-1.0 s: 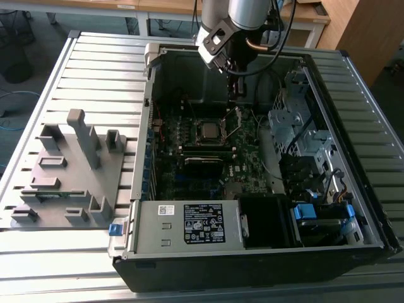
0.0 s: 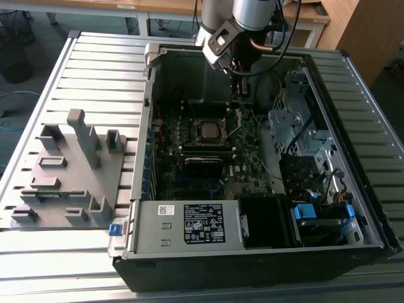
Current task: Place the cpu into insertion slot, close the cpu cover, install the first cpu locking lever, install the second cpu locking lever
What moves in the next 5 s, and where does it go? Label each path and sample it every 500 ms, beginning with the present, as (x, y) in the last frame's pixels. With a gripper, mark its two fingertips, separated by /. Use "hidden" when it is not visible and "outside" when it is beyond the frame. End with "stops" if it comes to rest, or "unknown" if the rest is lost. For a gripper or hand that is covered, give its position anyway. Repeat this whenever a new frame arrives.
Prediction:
black robot gripper: (234, 105)/(237, 107) (237, 105)/(240, 107) (240, 105)/(243, 107) (243, 106)/(246, 108) (246, 106)/(249, 108) (249, 106)/(252, 108) (250, 107)/(253, 108) (250, 108)/(253, 110) stops

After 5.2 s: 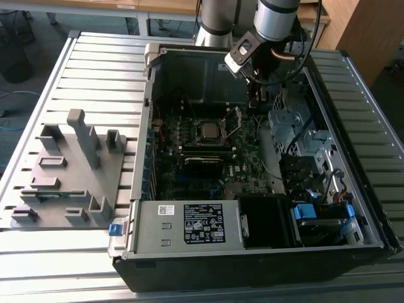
black robot gripper: (251, 110)/(254, 112) (250, 112)/(253, 114) (250, 113)/(253, 115) (249, 115)/(252, 117) (249, 116)/(252, 118) (248, 116)/(252, 118) (248, 116)/(251, 118) (248, 116)/(251, 118) (247, 116)/(250, 118) (246, 116)/(249, 118) (244, 116)/(247, 118)

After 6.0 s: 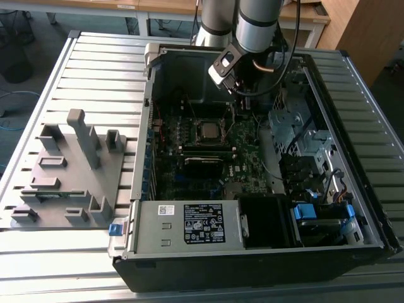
metal cpu socket cover: (228, 121) (227, 121) (225, 121) (224, 121) (223, 121) (221, 121) stops
black robot gripper: (237, 116)/(241, 117) (235, 115)/(238, 117) (232, 115)/(235, 117) (229, 115)/(232, 117) (226, 115)/(230, 117) (223, 115)/(227, 117) (223, 115)/(226, 117) (222, 116)/(225, 118) stops

